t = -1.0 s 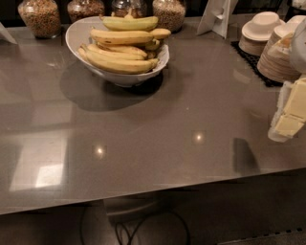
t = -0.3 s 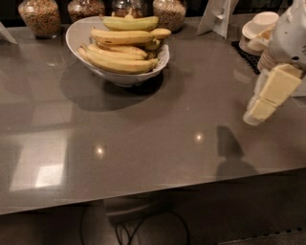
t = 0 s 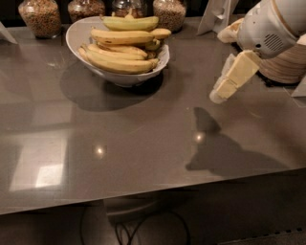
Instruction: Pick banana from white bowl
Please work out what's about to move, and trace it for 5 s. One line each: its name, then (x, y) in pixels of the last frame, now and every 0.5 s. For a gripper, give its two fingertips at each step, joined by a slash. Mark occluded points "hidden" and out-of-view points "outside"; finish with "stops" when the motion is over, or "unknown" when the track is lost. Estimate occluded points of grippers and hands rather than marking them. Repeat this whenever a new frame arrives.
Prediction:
robot gripper: (215, 99)/(219, 37) (190, 79)/(193, 24) (188, 75)/(191, 21) (175, 65)/(176, 8) (153, 53)/(154, 0) (135, 45)/(132, 1) (125, 39)/(117, 5) (121, 35)/(117, 10) (120, 37)/(118, 10) (119, 40)/(119, 14) (122, 43)/(122, 19)

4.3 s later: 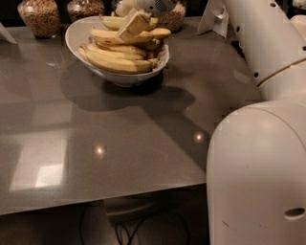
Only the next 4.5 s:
yellow banana with dark spots: (122, 37) (122, 37) (122, 37) (123, 36) (125, 35) (128, 35) (131, 35) (135, 35) (144, 43) (152, 51)
robot gripper: (118, 39)/(118, 12) (121, 42)/(121, 18) (123, 45)/(124, 23) (126, 46)/(127, 26) (128, 44)/(130, 26) (131, 43)/(133, 26) (138, 44)/(139, 26) (145, 44)/(145, 26) (157, 51)/(156, 34) (167, 59)/(165, 42)

